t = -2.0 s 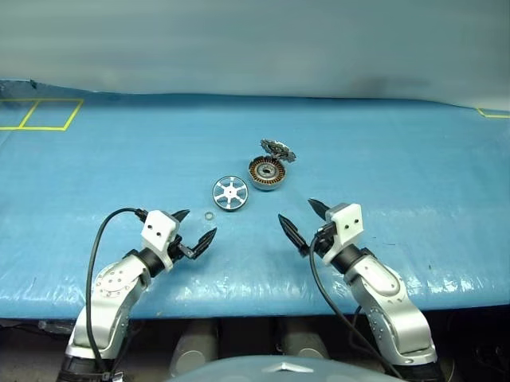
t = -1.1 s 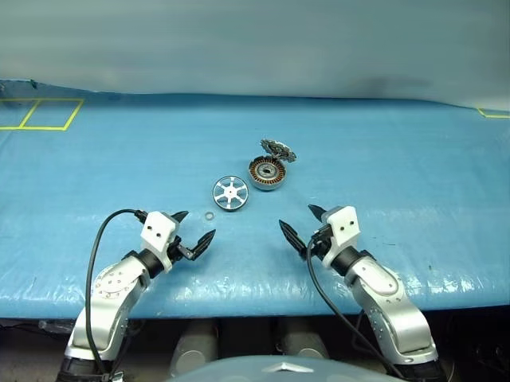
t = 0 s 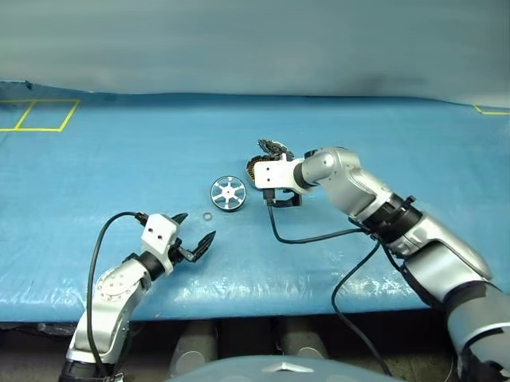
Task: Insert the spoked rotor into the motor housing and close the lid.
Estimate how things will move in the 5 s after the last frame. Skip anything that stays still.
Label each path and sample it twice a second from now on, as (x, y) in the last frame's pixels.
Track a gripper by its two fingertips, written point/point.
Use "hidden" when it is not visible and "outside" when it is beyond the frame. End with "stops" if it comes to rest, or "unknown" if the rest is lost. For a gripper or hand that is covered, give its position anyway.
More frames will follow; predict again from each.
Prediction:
motor housing with copper coils and attached lid: (268, 170) (268, 170) (266, 170) (273, 176) (282, 198) (269, 218) (257, 224) (253, 227) (246, 232) stops
right gripper: (267, 203)/(269, 163) (269, 195)/(269, 158) (266, 189)/(267, 161) (273, 195)/(274, 166) (281, 221)/(283, 188) (268, 243)/(270, 207) (257, 251)/(258, 213) (253, 254)/(255, 216) (247, 261)/(248, 219) (238, 266)/(243, 213) (224, 254)/(235, 204)

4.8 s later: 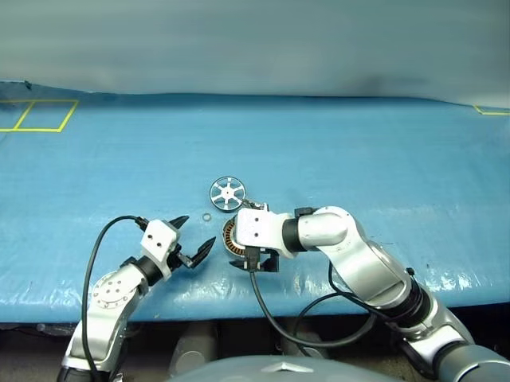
small metal ring: (209, 216) (209, 216) (209, 216) (209, 216) (209, 216) (209, 216) (208, 215) (202, 222) (213, 227) (240, 229) (250, 231)
left gripper: (189, 216)/(216, 236) (190, 217)/(217, 238) (178, 203)/(205, 223) (189, 197)/(209, 219) (200, 201)/(216, 225) (204, 198)/(220, 221) (207, 201)/(219, 218) (203, 218)/(208, 226) (215, 223)/(218, 232) (243, 223)/(245, 234) (254, 226)/(256, 237)
right gripper: (229, 263)/(238, 209) (217, 242)/(231, 197) (239, 225)/(260, 193) (256, 225)/(280, 198) (277, 256)/(301, 230) (277, 263)/(301, 236) (274, 262)/(297, 234) (274, 260)/(298, 232) (270, 261)/(293, 232) (270, 263)/(293, 235) (271, 264)/(294, 236)

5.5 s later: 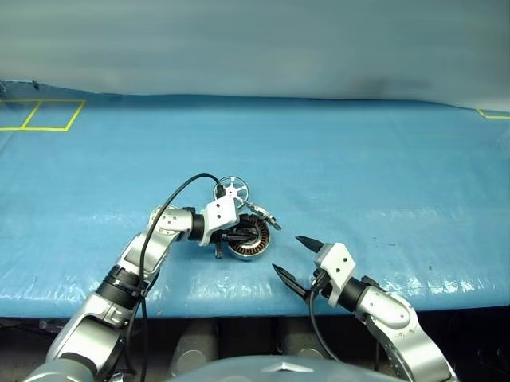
left gripper: (253, 227)/(255, 237) (256, 229)/(257, 238) (254, 231)/(254, 237) (243, 230)/(243, 235) (232, 229)/(232, 232) (222, 232)/(223, 235) (217, 234)/(218, 237) (219, 236)/(219, 239) (220, 238)/(221, 240) stops
right gripper: (272, 263)/(295, 236) (272, 264)/(295, 236) (273, 264)/(296, 237) (276, 264)/(297, 240) (278, 263)/(297, 243) (257, 255)/(264, 245) (235, 241)/(237, 238) (239, 239)/(241, 236) (243, 236)/(245, 234) stops

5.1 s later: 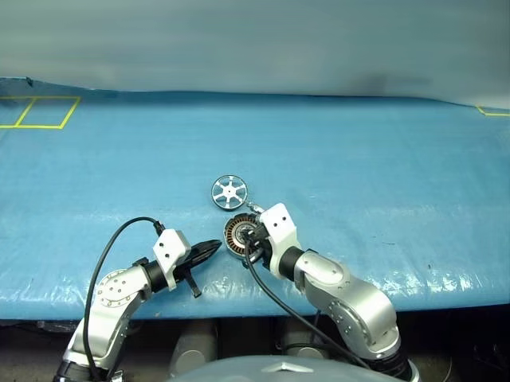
left gripper: (221, 240)/(222, 243) (221, 241)/(222, 243) (221, 241)/(222, 243) (218, 236)/(219, 238) (210, 223)/(211, 225) (203, 210)/(204, 212) (210, 192)/(211, 199) (220, 185)/(221, 198) (224, 180)/(223, 203) (226, 176)/(223, 207) (227, 179)/(224, 203)
right gripper: (243, 234)/(245, 232) (243, 234)/(245, 231) (242, 233)/(245, 231) (246, 239)/(249, 236) (260, 256)/(262, 254) (274, 274)/(276, 271) (278, 263)/(280, 260) (277, 251)/(279, 249) (277, 249)/(279, 246) stops

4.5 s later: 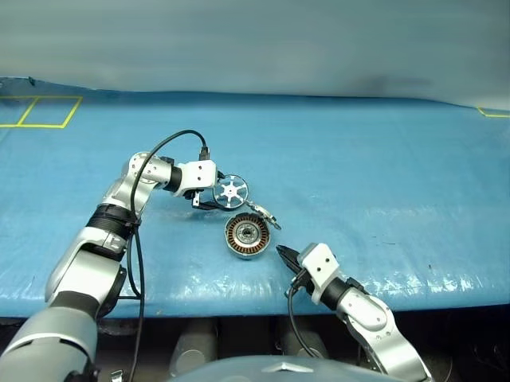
spoked rotor: (230, 193) (229, 192) (231, 194) (232, 195) (232, 196) (232, 197) (231, 197) (220, 194) (209, 192) (215, 208) (233, 222)
left gripper: (226, 176)/(223, 207) (227, 179)/(224, 203) (228, 185)/(226, 198) (229, 185)/(226, 199) (231, 181)/(225, 205) (230, 181)/(224, 205) (229, 189)/(225, 200) (218, 186)/(213, 197) (206, 184)/(202, 195) (212, 199)/(206, 212) (230, 212)/(224, 227)

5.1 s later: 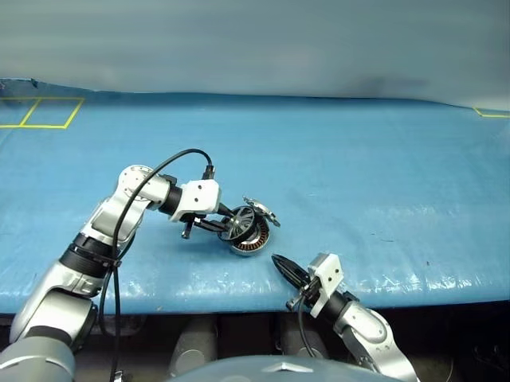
spoked rotor: (237, 224) (244, 225) (244, 224) (244, 224) (244, 224) (246, 226) (246, 228) (248, 232) stops
left gripper: (234, 215)/(228, 229) (242, 215)/(234, 230) (241, 214)/(233, 228) (241, 214)/(233, 228) (241, 214)/(233, 228) (243, 216)/(235, 228) (245, 218)/(236, 229) (252, 225)/(237, 247) (255, 232)/(251, 239) (250, 235)/(248, 239) (255, 234)/(254, 238)

